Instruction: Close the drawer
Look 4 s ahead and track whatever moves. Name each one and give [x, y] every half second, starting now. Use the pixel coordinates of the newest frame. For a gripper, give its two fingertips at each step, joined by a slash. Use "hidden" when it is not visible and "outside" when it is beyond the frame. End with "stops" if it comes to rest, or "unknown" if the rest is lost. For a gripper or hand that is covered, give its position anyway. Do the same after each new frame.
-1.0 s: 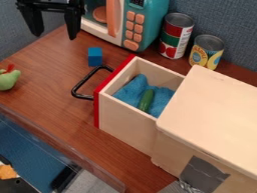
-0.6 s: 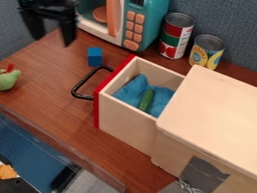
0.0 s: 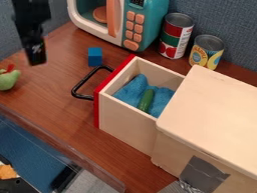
wooden drawer with red front and black handle: [141, 102] [141, 102] [141, 102] [142, 103] [148, 106] [166, 114] [182, 122] [192, 127] [202, 132]
black robot gripper: [34, 50]/[38, 64] [56, 57]/[44, 73] [75, 69]/[54, 84] [82, 82]/[61, 98] [92, 87]/[75, 104] [106, 98]/[91, 113] [122, 105]/[105, 118] [128, 111]/[111, 123] [132, 118]/[114, 128]

